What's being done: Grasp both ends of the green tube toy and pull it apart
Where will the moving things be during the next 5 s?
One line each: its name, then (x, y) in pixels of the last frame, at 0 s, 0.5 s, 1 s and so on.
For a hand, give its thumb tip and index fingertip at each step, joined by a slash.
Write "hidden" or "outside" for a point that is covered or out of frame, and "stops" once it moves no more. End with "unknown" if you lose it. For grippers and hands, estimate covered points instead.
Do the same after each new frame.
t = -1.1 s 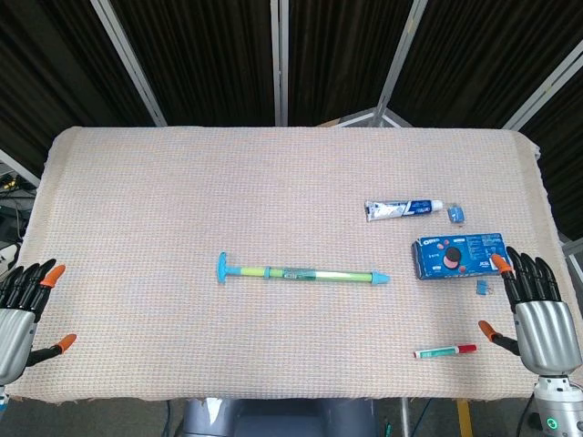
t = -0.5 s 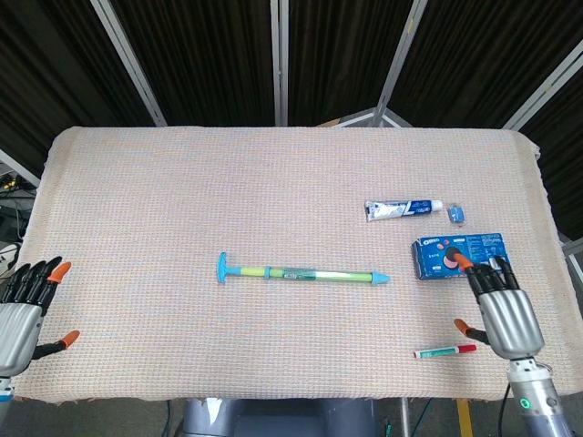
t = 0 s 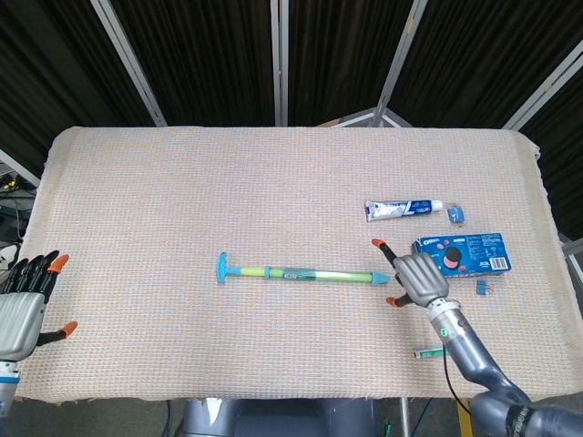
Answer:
left robot hand: (76, 323)/(67, 257) (79, 322)/(70, 255) (80, 321)/(72, 255) (81, 321)/(74, 254) (128, 297)/(131, 245) (204, 280)/(216, 254) (220, 286)/(229, 265) (220, 289)/(227, 270) (223, 290)/(228, 275) (225, 288)/(231, 274) (228, 286)/(232, 273)
right robot hand: (387, 300)/(373, 241) (357, 290)/(349, 258) (349, 285)/(344, 263) (345, 283)/(341, 268) (342, 285)/(339, 270) (338, 286)/(335, 272) (337, 284)/(334, 270) stops

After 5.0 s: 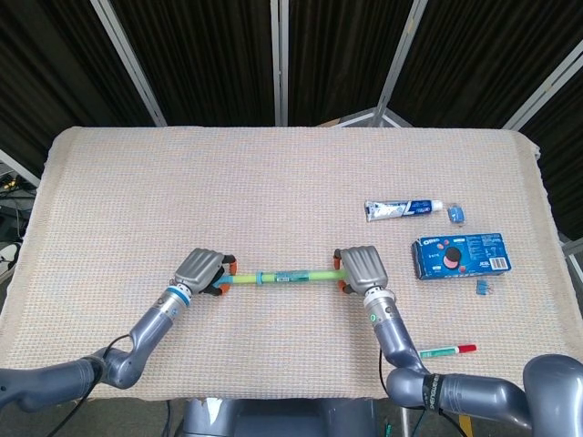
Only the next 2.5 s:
green tube toy with blue handle: (296, 276) (293, 269) (289, 259) (283, 254) (273, 250) (261, 258)
left robot hand: (228, 286)/(232, 273) (217, 275)/(220, 263) (185, 265)/(186, 254) (162, 260)/(162, 249) (143, 256)/(143, 245) (136, 269)/(141, 234)
right robot hand: (340, 281)/(337, 269) (345, 275)/(343, 261) (363, 266)/(363, 252) (375, 260)/(375, 247) (377, 259)/(376, 244) (380, 267)/(376, 226)

